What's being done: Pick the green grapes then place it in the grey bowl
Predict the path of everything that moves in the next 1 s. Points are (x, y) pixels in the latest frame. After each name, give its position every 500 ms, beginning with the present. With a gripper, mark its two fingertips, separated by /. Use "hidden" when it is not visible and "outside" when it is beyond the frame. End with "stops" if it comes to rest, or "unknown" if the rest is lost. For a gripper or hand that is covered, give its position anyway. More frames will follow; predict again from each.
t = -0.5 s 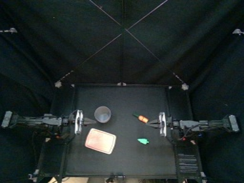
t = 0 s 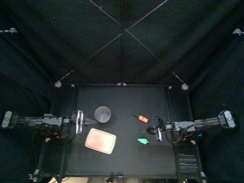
right gripper: (143, 131)/(143, 132) (144, 135)/(143, 138) (145, 136)/(143, 143)

